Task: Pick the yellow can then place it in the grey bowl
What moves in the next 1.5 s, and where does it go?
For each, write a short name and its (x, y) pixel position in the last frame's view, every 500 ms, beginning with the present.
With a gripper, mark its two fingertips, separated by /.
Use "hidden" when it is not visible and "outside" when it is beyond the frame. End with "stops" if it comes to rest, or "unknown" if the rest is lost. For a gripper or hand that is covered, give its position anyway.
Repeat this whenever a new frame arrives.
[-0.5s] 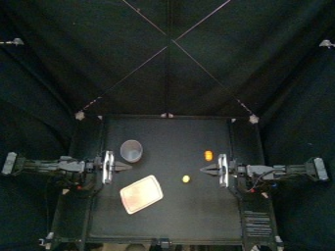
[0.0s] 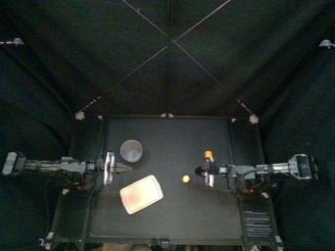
right gripper: (195, 170)/(195, 172) (187, 165)/(186, 177) (186, 170)/(183, 182) (186, 176)/(184, 189)

